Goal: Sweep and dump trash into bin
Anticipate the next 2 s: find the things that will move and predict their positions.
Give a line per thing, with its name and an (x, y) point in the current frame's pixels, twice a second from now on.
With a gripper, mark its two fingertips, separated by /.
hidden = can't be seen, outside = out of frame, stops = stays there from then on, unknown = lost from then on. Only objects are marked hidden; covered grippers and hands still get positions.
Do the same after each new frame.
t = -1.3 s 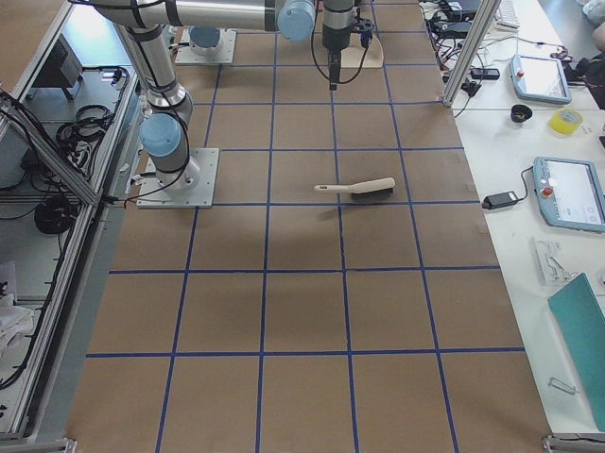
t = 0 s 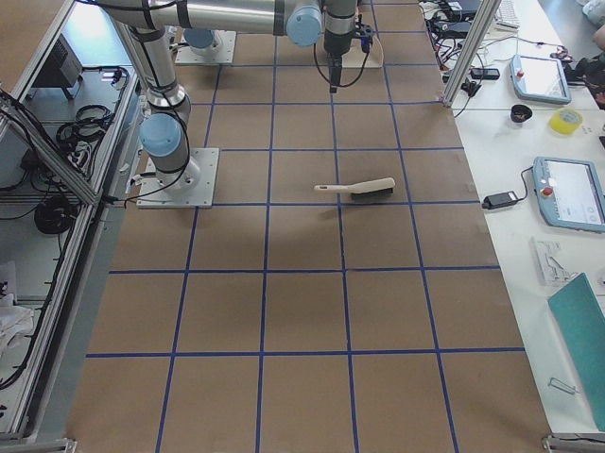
robot's left gripper: outside outside outside outside/(344, 3) outside/(339, 9)
robot's right gripper: (333, 74)/(333, 92) (333, 75)/(334, 93) (334, 76)/(334, 94) (344, 71)/(345, 89) (345, 65)/(346, 84)

